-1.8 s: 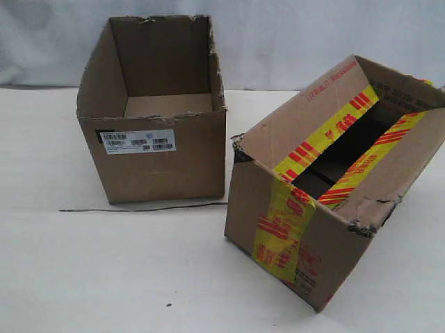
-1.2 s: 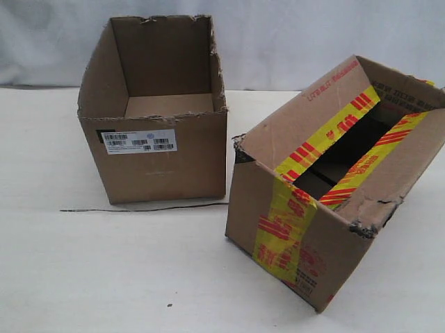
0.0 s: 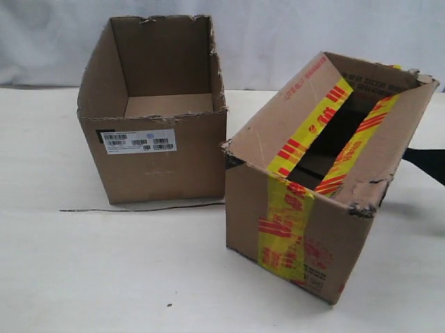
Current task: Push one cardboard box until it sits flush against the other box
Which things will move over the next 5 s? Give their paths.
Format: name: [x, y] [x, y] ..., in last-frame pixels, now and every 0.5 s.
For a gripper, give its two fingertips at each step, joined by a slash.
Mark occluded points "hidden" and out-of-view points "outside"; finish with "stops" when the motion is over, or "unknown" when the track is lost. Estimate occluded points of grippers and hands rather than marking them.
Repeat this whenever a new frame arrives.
cardboard box with yellow tape: [320, 173] [323, 173] [327, 173] [330, 173] [330, 173] [330, 173] [321, 169] stops
robot's right gripper: outside [403, 136]/[403, 136] [423, 103]/[423, 103] outside outside [418, 167]/[418, 167] [366, 137]/[366, 137] outside outside [428, 252]/[428, 252] [403, 270]/[403, 270]

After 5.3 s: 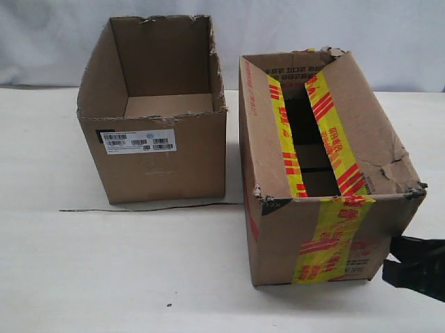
cardboard box with yellow tape: [321, 169] [308, 143] [292, 120] [283, 108] [282, 105] stops
robot's right gripper: [393, 249]/[393, 249] [374, 196]/[374, 196] [340, 173]/[340, 173] [324, 168]/[324, 168] [309, 160]/[309, 160] [332, 142]/[332, 142] [415, 194]/[415, 194] outside outside outside outside

